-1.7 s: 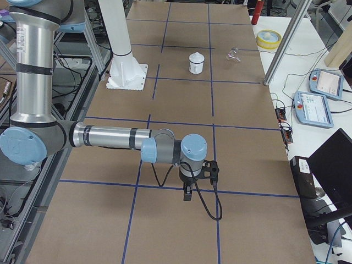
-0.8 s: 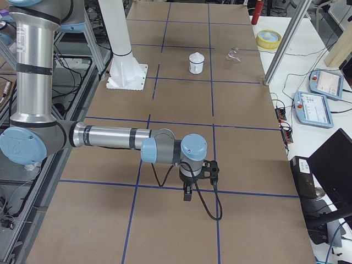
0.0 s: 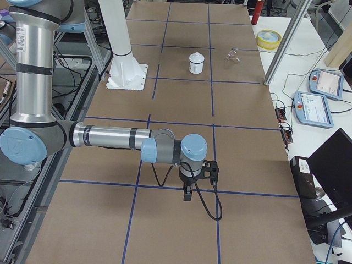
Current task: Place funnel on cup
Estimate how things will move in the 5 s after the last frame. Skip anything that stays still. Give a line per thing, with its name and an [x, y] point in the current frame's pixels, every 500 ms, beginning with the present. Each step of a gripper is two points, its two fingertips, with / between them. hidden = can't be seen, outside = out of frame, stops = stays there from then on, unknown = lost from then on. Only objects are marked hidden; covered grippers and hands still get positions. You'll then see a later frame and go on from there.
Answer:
white lid: [196, 57] [196, 57] [196, 57] [196, 57] [196, 57] [196, 57] [196, 57] [196, 57] [197, 57] [197, 53] [197, 48]
robot's left gripper: outside [217, 0]/[213, 4] [212, 25]/[212, 28] [203, 39]/[205, 45] [198, 46]/[201, 53] [196, 50]/[199, 57] [195, 53]/[197, 59] [194, 53]/[196, 60] [195, 56]/[196, 58] [196, 49]/[197, 51] [192, 37]/[192, 40]

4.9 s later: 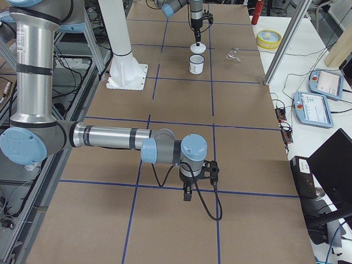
white lid: [198, 48] [191, 50] [185, 52] [184, 55] [183, 57] stops
robot's left gripper: [193, 39]/[194, 41] [186, 41]/[186, 44] [183, 52]/[182, 54] [182, 54]/[182, 56] [182, 55]/[182, 57] [182, 54]/[182, 57] [192, 41]/[192, 47] [206, 35]/[211, 36] [216, 46]/[224, 44] [225, 49]/[232, 47] [230, 51]/[235, 49]

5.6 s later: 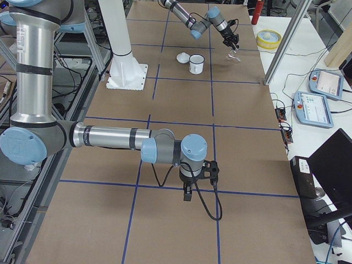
clear funnel: [233, 54] [232, 49] [231, 44] [231, 39] [218, 32] [202, 40] [198, 48] [195, 54] stops
robot's left gripper: [233, 51]/[237, 50] [235, 51]/[235, 50] [238, 46]/[238, 46] [233, 35]/[233, 35] [221, 28]/[221, 28] [206, 42]/[207, 42] [201, 54]/[201, 54] [198, 58]/[198, 58] [196, 61]/[196, 61] [197, 61]/[197, 61] [199, 60]/[199, 60]

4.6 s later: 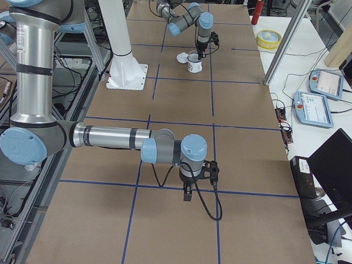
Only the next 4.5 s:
robot's left gripper: [198, 61]/[198, 61] [199, 60]/[199, 60] [198, 59]/[198, 60] [199, 46]/[202, 55] [213, 20]/[212, 27] outside/[213, 0] outside outside stops

